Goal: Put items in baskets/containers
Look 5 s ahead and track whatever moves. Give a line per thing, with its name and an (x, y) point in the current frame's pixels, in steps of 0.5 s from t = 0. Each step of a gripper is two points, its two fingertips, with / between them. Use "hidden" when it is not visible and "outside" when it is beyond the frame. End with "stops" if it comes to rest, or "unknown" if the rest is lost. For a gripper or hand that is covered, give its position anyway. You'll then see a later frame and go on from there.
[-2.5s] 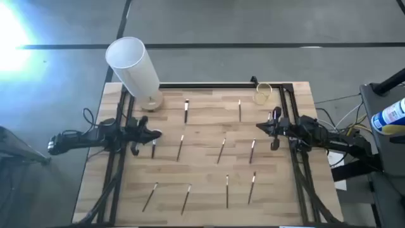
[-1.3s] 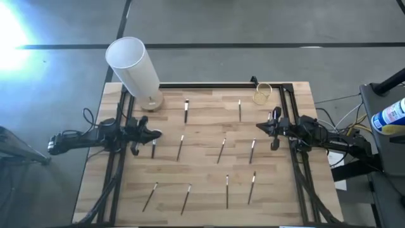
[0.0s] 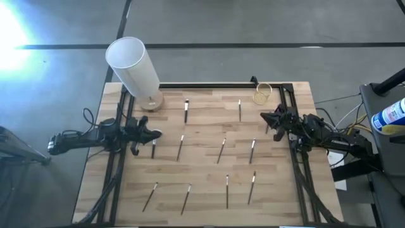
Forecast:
small black makeup brush: (268, 123) (268, 123) (268, 123) (268, 123) (269, 122) (266, 119) (263, 108) (266, 87) hidden hidden (263, 92)
robot's left gripper: (161, 138)/(161, 138) (161, 133)/(161, 133) (157, 128)/(157, 128) (156, 122)/(156, 122) (156, 120)/(156, 120) (156, 118)/(156, 118) (154, 112)/(154, 112) (156, 113)/(156, 113) (156, 112)/(156, 112) (157, 112)/(157, 112) (161, 118)/(161, 118)
robot's right gripper: (261, 113)/(261, 113) (262, 118)/(262, 118) (267, 115)/(268, 116) (268, 112)/(272, 113) (269, 113)/(270, 113) (266, 108)/(266, 108) (263, 93)/(263, 93) (276, 66)/(276, 66) (266, 73)/(266, 73) (264, 76)/(264, 76) (261, 78)/(264, 78)

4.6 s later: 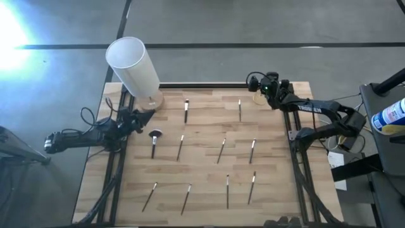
fan makeup brush: (154, 142) (154, 142) (154, 142) (154, 142) (154, 142) (154, 142) (154, 143) (160, 137) (176, 125) (191, 117) (206, 109)
robot's left gripper: (158, 113)/(158, 113) (161, 119)/(161, 119) (159, 119)/(159, 119) (163, 133)/(163, 133) (153, 137)/(155, 137) (150, 133)/(157, 132) (153, 134)/(158, 134) (168, 126)/(168, 126) (186, 106)/(186, 106) (206, 99)/(206, 99) (214, 99)/(214, 99)
robot's right gripper: (264, 77)/(265, 77) (260, 79)/(262, 79) (249, 84)/(249, 84) (251, 90)/(251, 90) (250, 91)/(250, 91) (249, 92)/(249, 92) (249, 92)/(249, 92) (249, 91)/(249, 91) (235, 97)/(235, 97) (219, 110)/(219, 107) (213, 112)/(212, 105)

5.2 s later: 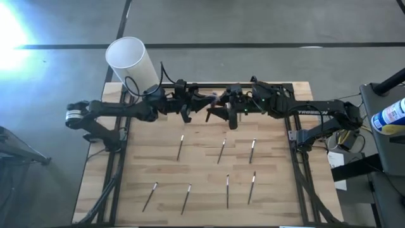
fan makeup brush: (212, 106) (215, 101) (243, 87) (266, 75) (262, 80) (260, 86) stops
robot's left gripper: (214, 98)/(214, 98) (212, 93)/(212, 94) (207, 97)/(207, 99) (198, 102)/(198, 102) (195, 103)/(195, 103) (195, 103)/(195, 103) (195, 103)/(195, 103) (195, 107)/(195, 107) (191, 110)/(191, 110) (181, 114)/(181, 114) (179, 118)/(179, 118)
robot's right gripper: (208, 109)/(208, 102) (210, 101)/(210, 99) (239, 85)/(240, 84) (263, 73)/(264, 72) (259, 77)/(260, 77) (257, 79)/(258, 79) (258, 82)/(262, 81) (262, 80)/(263, 79) (249, 102)/(249, 102) (255, 136)/(256, 136) (251, 141)/(255, 142)

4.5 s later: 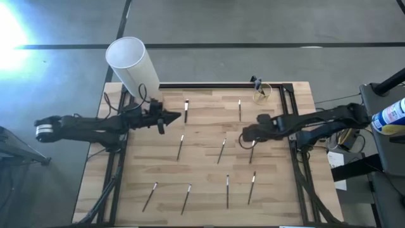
black brush with long silver ferrule: (252, 151) (252, 151) (252, 151) (253, 151) (249, 145) (247, 133) (256, 103) (264, 85) (264, 85) (263, 90) (263, 90)
robot's right gripper: (255, 136)/(256, 136) (251, 141)/(255, 142) (253, 140)/(256, 140) (253, 139)/(253, 139) (246, 132)/(246, 132) (244, 120)/(244, 120) (261, 86)/(261, 86) (266, 67)/(266, 67) (263, 77)/(263, 77) (263, 81)/(265, 81) (248, 99)/(248, 99)

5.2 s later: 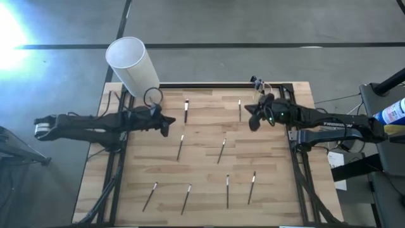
thin black makeup brush: (150, 197) (150, 197) (150, 197) (150, 197) (150, 197) (152, 197) (166, 182) (194, 149) (208, 120) (208, 119) (211, 117)
robot's left gripper: (176, 120)/(176, 120) (178, 143)/(178, 143) (166, 171)/(166, 171) (155, 184)/(159, 185) (153, 184)/(157, 184) (155, 184)/(155, 184) (171, 168)/(171, 168) (204, 139)/(204, 139) (210, 108)/(210, 108) stops
robot's right gripper: (245, 107)/(245, 107) (245, 112)/(245, 112) (245, 114)/(245, 114) (245, 115)/(245, 115) (245, 115)/(245, 115) (245, 115)/(245, 115) (245, 117)/(245, 117) (244, 118)/(244, 118) (235, 113)/(235, 113) (211, 112)/(212, 108) (205, 112)/(206, 111)

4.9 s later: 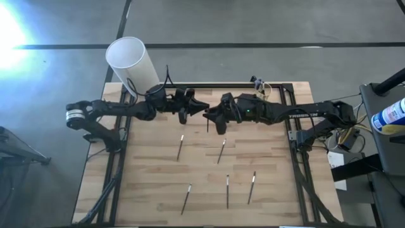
thin black makeup brush: (208, 118) (220, 112) (239, 102) (265, 87) (267, 86) (266, 90) hidden (266, 91) stops
robot's left gripper: (209, 106)/(209, 106) (208, 104)/(208, 104) (208, 106)/(208, 106) (208, 106)/(208, 106) (208, 107)/(208, 107) (208, 107)/(208, 107) (207, 109)/(207, 109) (197, 128)/(197, 128) (182, 134)/(185, 135) stops
robot's right gripper: (204, 114)/(206, 111) (212, 109)/(213, 109) (235, 97)/(235, 97) (260, 76)/(260, 75) (263, 77)/(263, 77) (261, 81)/(264, 80) (264, 83)/(264, 83) (257, 92)/(257, 92) (254, 98)/(254, 98) stops

